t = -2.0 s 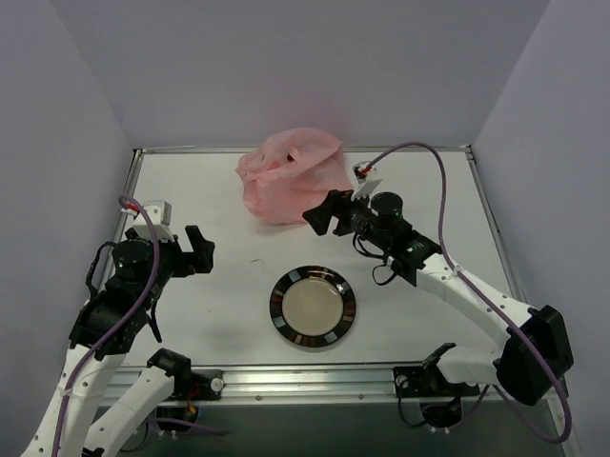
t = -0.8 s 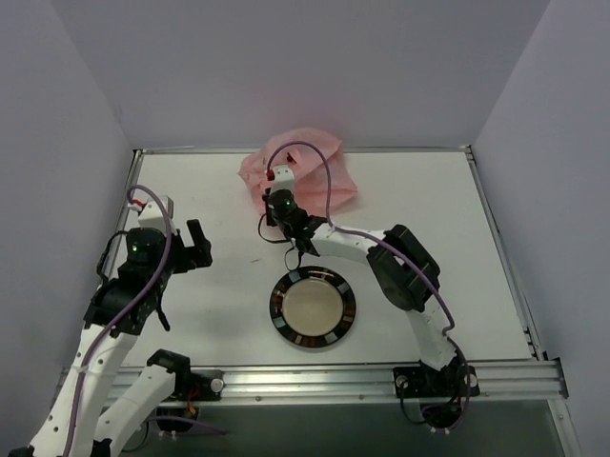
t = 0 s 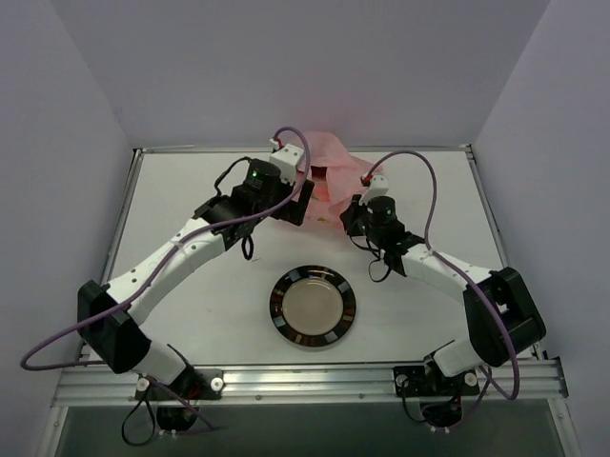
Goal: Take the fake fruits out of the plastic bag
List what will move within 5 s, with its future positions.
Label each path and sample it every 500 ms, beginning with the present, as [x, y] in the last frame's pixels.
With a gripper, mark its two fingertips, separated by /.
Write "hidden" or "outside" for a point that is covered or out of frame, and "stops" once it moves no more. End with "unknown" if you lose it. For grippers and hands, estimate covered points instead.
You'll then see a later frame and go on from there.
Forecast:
pink plastic bag: [326, 180] [326, 181] [321, 188] [316, 196] [313, 201] [312, 201] [311, 198] [311, 204] [308, 222] [308, 219] [309, 213]
robot's left gripper: [275, 194]/[306, 208] [296, 191]/[297, 191] [279, 226]/[279, 226] [290, 241]/[290, 241] [280, 222]/[281, 222] [262, 216]/[288, 215] [266, 201]/[266, 201] [269, 171]/[269, 171] [268, 200]/[268, 200] [266, 217]/[266, 217] [267, 207]/[267, 207]
robot's right gripper: [341, 216]/[341, 216] [349, 213]/[349, 213] [374, 203]/[374, 203] [381, 189]/[391, 190] [334, 210]/[366, 209] [322, 198]/[348, 198] [326, 187]/[326, 187] [341, 143]/[341, 143] [339, 194]/[339, 194] [335, 179]/[362, 182] [335, 161]/[369, 158]

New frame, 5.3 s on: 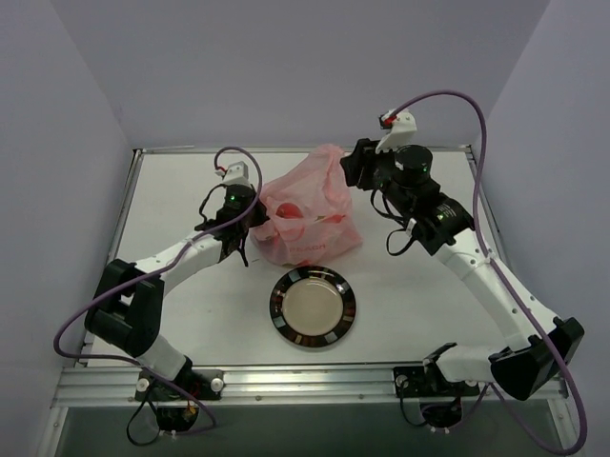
dark red grape bunch: hidden hidden hidden hidden hidden hidden hidden [301, 228] [305, 198] [305, 208] [304, 211]
red-orange berry sprig with leaves: hidden hidden hidden hidden hidden hidden hidden [315, 227] [324, 197] [323, 206] [323, 207]
pink peach: [289, 214] [289, 214] [289, 215] [290, 215] [290, 215] [290, 216] [290, 216] [290, 217] [295, 189] hidden hidden
robot's left gripper: [267, 207]/[267, 207] [267, 203]/[267, 203] [248, 216]/[270, 210] [269, 251]/[272, 251] [266, 229]/[281, 226] [260, 216]/[285, 212] [274, 217]/[274, 217] [281, 215]/[281, 215] [280, 181]/[280, 181] [282, 216]/[282, 216] [282, 216]/[282, 216]
robot's right gripper: [341, 160]/[354, 158] [292, 232]/[293, 232] [298, 259]/[298, 259] [298, 250]/[298, 250] [297, 252]/[297, 252] [298, 253]/[298, 253] [310, 237]/[323, 235] [323, 210]/[351, 211] [337, 178]/[337, 178] [343, 222]/[343, 222] [338, 200]/[361, 204]

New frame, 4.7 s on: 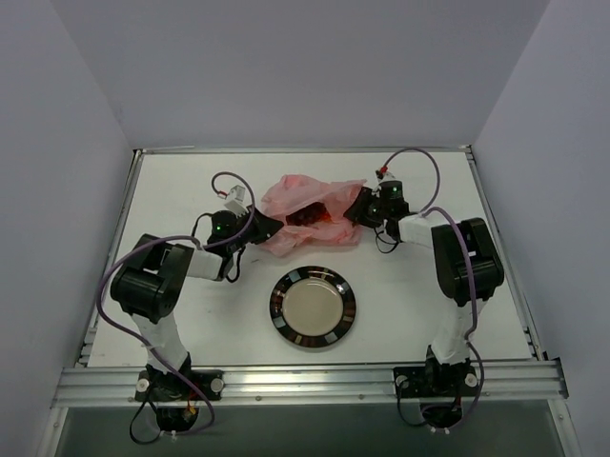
pink plastic bag: [311, 214] [314, 203] [313, 203] [312, 207] [311, 206] [311, 205] [312, 207] [316, 207] [320, 195] [321, 193] [324, 190]
dark red grape bunch: [305, 216] [304, 208] [303, 209] [302, 213] [300, 214] [299, 212] [301, 204] [299, 212] [298, 201] [290, 225] [295, 269]
red-orange berry sprig with leaves: [322, 214] [324, 204] [323, 204] hidden hidden hidden [321, 218] [326, 222] hidden [317, 203] [311, 203]
robot's left gripper: [283, 222]/[283, 222] [285, 215]/[285, 215] [284, 217]/[284, 217] [282, 224]/[282, 224] [282, 227]/[282, 227] [282, 227]/[282, 227] [280, 226]/[280, 226] [279, 221]/[279, 221] [283, 198]/[283, 198] [284, 196]/[284, 196] [282, 186]/[282, 186]
robot's right gripper: [344, 214]/[350, 216] [345, 190]/[370, 193] [349, 200]/[353, 200] [306, 219]/[311, 219] [291, 205]/[316, 209] [301, 202]/[301, 202] [303, 188]/[304, 188] [303, 201]/[304, 201] [299, 198]/[300, 198] [289, 209]/[289, 209] [287, 253]/[287, 253]

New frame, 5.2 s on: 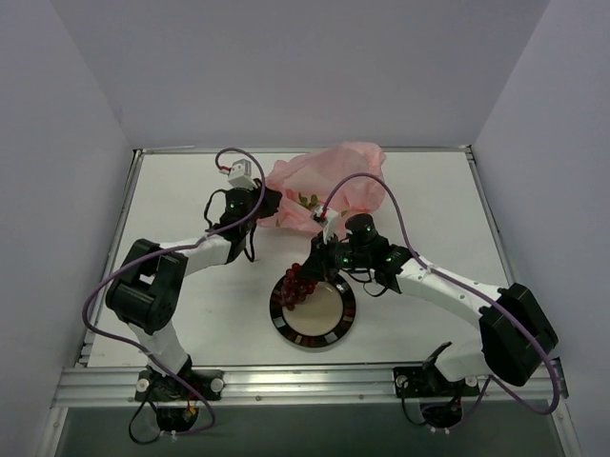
pink plastic bag: [325, 189] [330, 201] [334, 208] [329, 207] [324, 205] [319, 212] [319, 210] [320, 205] [321, 199] stops
dark red grape bunch: [298, 285] [308, 292] stops
red-orange berry sprig with leaves: [309, 204] [308, 210] [310, 218] [305, 220] [301, 215] [297, 221] [299, 220] [299, 222] [298, 224] [294, 268] [288, 317]
robot's left gripper: [282, 192]/[282, 192] [289, 203]/[289, 203] [296, 221]/[296, 221] [293, 231]/[293, 231] [287, 224]/[287, 224] [288, 227]/[288, 227] [289, 227]/[289, 227] [288, 220]/[288, 220] [283, 212]/[283, 212] stops
robot's right gripper: [297, 273]/[297, 272] [307, 275]/[330, 264] [318, 216]/[318, 216] [323, 201]/[327, 201] [303, 215]/[318, 214] [297, 216]/[309, 215] [299, 212]/[303, 212] [296, 207]/[301, 206] [299, 224]/[303, 223] [294, 283]/[298, 281] [297, 322]/[302, 318]

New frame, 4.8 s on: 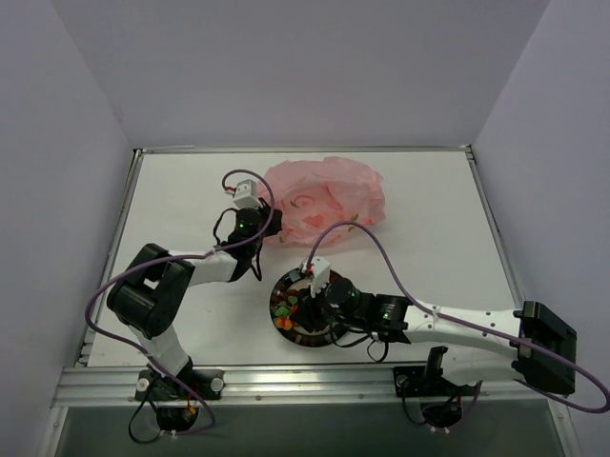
pink plastic bag: [322, 200] [324, 203] [323, 201] [325, 205] [320, 204] [316, 199] [319, 200] [332, 195] [330, 186] stops
red-orange berry sprig with leaves: [285, 313] [294, 324] [298, 320] stops
pink peach: hidden hidden [298, 209] [303, 217] hidden hidden [311, 215] hidden hidden [323, 314] [324, 320]
robot's left gripper: [282, 211]/[282, 211] [283, 215]/[283, 215] [283, 210]/[283, 210] [297, 201]/[297, 201] [293, 224]/[293, 224] [297, 219]/[297, 219] [298, 216]/[298, 216] [298, 201]/[298, 201] [293, 191]/[293, 191] stops
robot's right gripper: [291, 317]/[295, 313] [293, 314]/[311, 300] [298, 218]/[298, 218] [308, 210]/[316, 209] [310, 207]/[320, 207] [296, 190]/[323, 191] [302, 200]/[319, 200] [306, 205]/[324, 203] [304, 236]/[321, 230] [316, 323]/[331, 314] [313, 335]/[335, 323]

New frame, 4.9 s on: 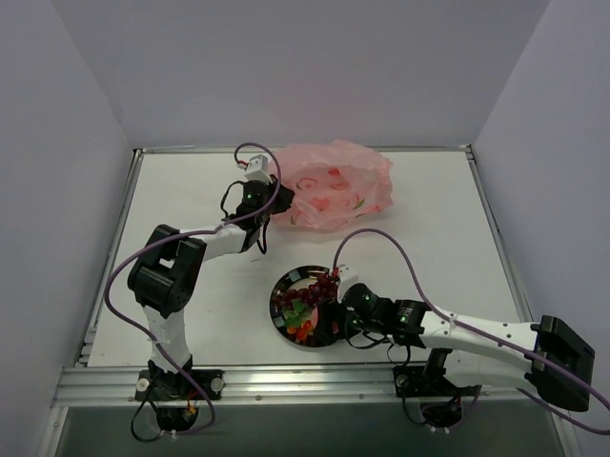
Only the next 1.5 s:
robot's left gripper: [294, 191]/[294, 191] [294, 191]/[294, 191] [274, 197]/[298, 190] [213, 217]/[245, 213]
robot's right gripper: [315, 334]/[333, 324] [316, 317]/[344, 304] [368, 236]/[403, 242] [402, 218]/[403, 218]

